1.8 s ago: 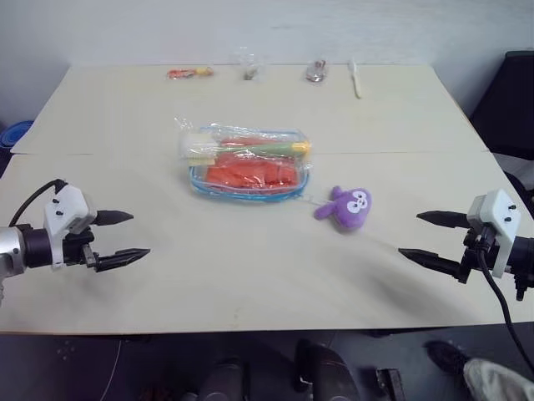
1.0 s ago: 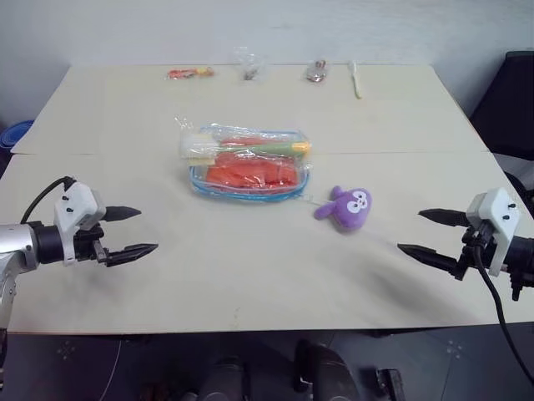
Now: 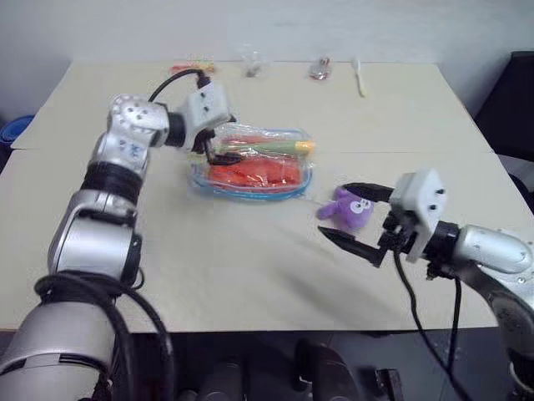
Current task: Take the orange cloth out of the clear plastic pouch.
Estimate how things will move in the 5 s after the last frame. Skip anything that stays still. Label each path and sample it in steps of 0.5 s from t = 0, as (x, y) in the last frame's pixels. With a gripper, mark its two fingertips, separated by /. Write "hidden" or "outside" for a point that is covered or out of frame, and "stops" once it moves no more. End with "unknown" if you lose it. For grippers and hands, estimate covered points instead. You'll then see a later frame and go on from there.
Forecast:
green brush in plastic wrap: (244, 148) (244, 148) (226, 135) (112, 138) (26, 205) (33, 231) (39, 236) (29, 239) (32, 237) (35, 235) (29, 239)
clear pouch with blue trim: (249, 164) (249, 164) (247, 164) (239, 164) (247, 163) (249, 163) (249, 163) (244, 165) (246, 164) (249, 161) (243, 176)
orange cloth: (252, 165) (252, 165) (249, 164) (243, 163) (250, 163) (252, 163) (252, 163) (246, 164) (249, 163) (253, 162) (244, 177)
purple plush toy: (347, 208) (347, 208) (344, 207) (338, 205) (344, 207) (346, 207) (346, 207) (341, 206) (344, 207) (345, 207) (335, 207)
left gripper: (236, 119)/(244, 158) (234, 134)/(239, 162) (213, 133)/(217, 147) (99, 144)/(103, 149) (10, 216)/(13, 221) (26, 178)/(55, 200) (179, 151)/(184, 187) (214, 162)/(219, 191) (215, 170)/(217, 190) (217, 181)/(217, 186) (201, 198)/(201, 202)
right gripper: (342, 185)/(317, 226) (345, 187)/(318, 226) (340, 189)/(314, 229) (314, 194)/(297, 237) (287, 201)/(282, 247) (296, 201)/(290, 246) (339, 195)/(322, 236) (372, 205)/(345, 242) (368, 200)/(341, 239) (364, 196)/(338, 238) (350, 213)/(332, 259)

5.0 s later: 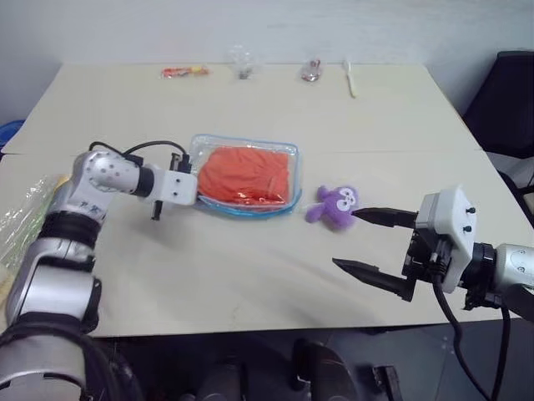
clear pouch with blue trim: (243, 176) (230, 192) (222, 198) (219, 198) (216, 199) (215, 200) (215, 200) (212, 200) (210, 203) stops
orange cloth: (244, 177) (232, 193) (225, 199) (223, 200) (220, 200) (219, 200) (218, 200) (216, 201) (212, 207) stops
purple plush toy: (335, 207) (326, 209) (319, 211) (316, 211) (314, 212) (313, 223) (306, 246) (273, 264) (239, 286) (231, 290) (226, 293)
left gripper: (201, 198)/(201, 202) (190, 219)/(190, 223) (184, 225)/(182, 230) (173, 213)/(173, 228) (176, 206)/(176, 231) (188, 200)/(187, 225) (201, 192)/(201, 216) (213, 199)/(211, 222) (210, 203)/(208, 227) (216, 223)/(211, 249) (212, 235)/(207, 261)
right gripper: (350, 213)/(332, 259) (341, 221)/(327, 269) (336, 226)/(325, 274) (338, 216)/(323, 258) (332, 204)/(316, 236) (326, 217)/(316, 236) (320, 247)/(317, 254) (285, 270)/(282, 278) (257, 284)/(246, 306) (282, 239)/(269, 272) (282, 204)/(272, 244)

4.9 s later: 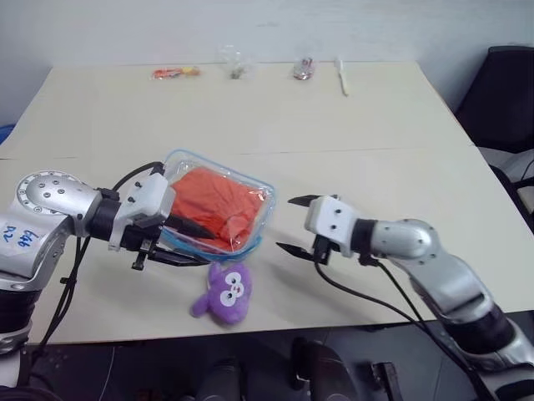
clear pouch with blue trim: (207, 204) (207, 204) (207, 204) (212, 204) (226, 203) (228, 203) (230, 201) (235, 202) (241, 206) (246, 211) (252, 217)
orange cloth: (209, 208) (209, 208) (209, 208) (214, 207) (228, 206) (230, 205) (232, 203) (237, 203) (243, 207) (249, 213) (255, 219)
purple plush toy: (226, 293) (226, 293) (226, 293) (228, 292) (232, 292) (233, 291) (237, 286) (219, 273) (192, 264) (173, 257) (154, 251)
left gripper: (215, 236)/(210, 262) (198, 231)/(195, 256) (181, 225)/(180, 250) (196, 239)/(192, 265) (225, 288)/(212, 313) (228, 287)/(215, 309) (231, 285)/(223, 297) (210, 271)/(205, 278) (182, 258)/(177, 273) (162, 247)/(159, 275) (141, 237)/(140, 278)
right gripper: (287, 201)/(275, 243) (262, 216)/(257, 249) (238, 231)/(238, 256) (246, 239)/(248, 245) (265, 238)/(268, 243) (266, 237)/(269, 242) (266, 236)/(269, 242) (274, 235)/(277, 240) (286, 233)/(289, 247) (298, 232)/(301, 260) (310, 232)/(312, 273)

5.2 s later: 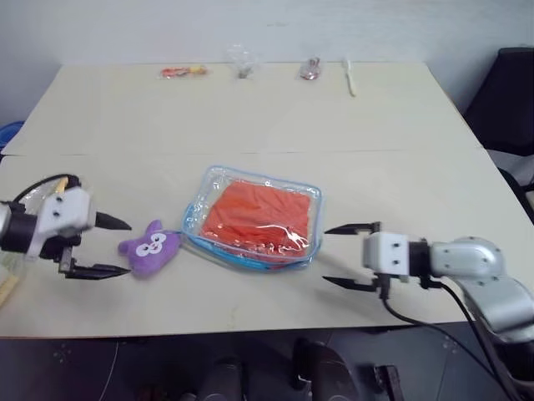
clear pouch with blue trim: (253, 218) (256, 217) (259, 216) (263, 216) (278, 211) (293, 211) (297, 211) (294, 207) (291, 204) stops
orange cloth: (256, 220) (259, 219) (262, 218) (264, 217) (280, 214) (293, 213) (296, 212) (295, 208) (293, 203) stops
purple plush toy: (150, 250) (152, 249) (154, 248) (157, 247) (163, 243) (178, 242) (183, 242) stops
left gripper: (132, 229)/(131, 271) (161, 228)/(158, 258) (190, 227)/(186, 246) (214, 229)/(210, 234) (234, 215)/(233, 221) (254, 213)/(254, 219) (259, 210)/(261, 216) stops
right gripper: (324, 232)/(322, 277) (326, 238)/(319, 282) (329, 244)/(315, 287) (332, 248)/(314, 291) (325, 261)/(317, 279) (306, 242)/(301, 254) (297, 228)/(292, 245) (296, 224)/(291, 241) (298, 221)/(292, 237) stops

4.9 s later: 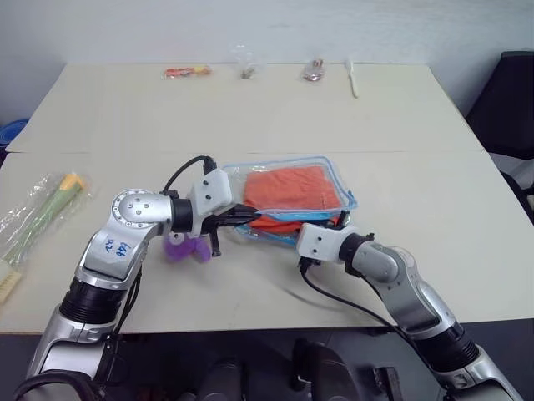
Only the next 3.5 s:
clear pouch with blue trim: (289, 200) (289, 201) (289, 201) (295, 198) (301, 194) stops
orange cloth: (291, 200) (291, 200) (291, 200) (291, 212) (308, 242) (402, 223) (426, 194) (426, 216)
left gripper: (259, 211)/(261, 216) (259, 208)/(260, 213) (259, 207)/(262, 212) (262, 201)/(264, 206) (265, 201)/(267, 205) (244, 196)/(249, 232) (259, 175)/(256, 213) (258, 183)/(252, 225)
right gripper: (300, 220)/(295, 234) (294, 216)/(289, 231) (290, 216)/(287, 228) (294, 229)/(290, 239) (321, 238)/(319, 252) (428, 191)/(419, 209) (449, 185)/(445, 198) (436, 226)/(429, 250)

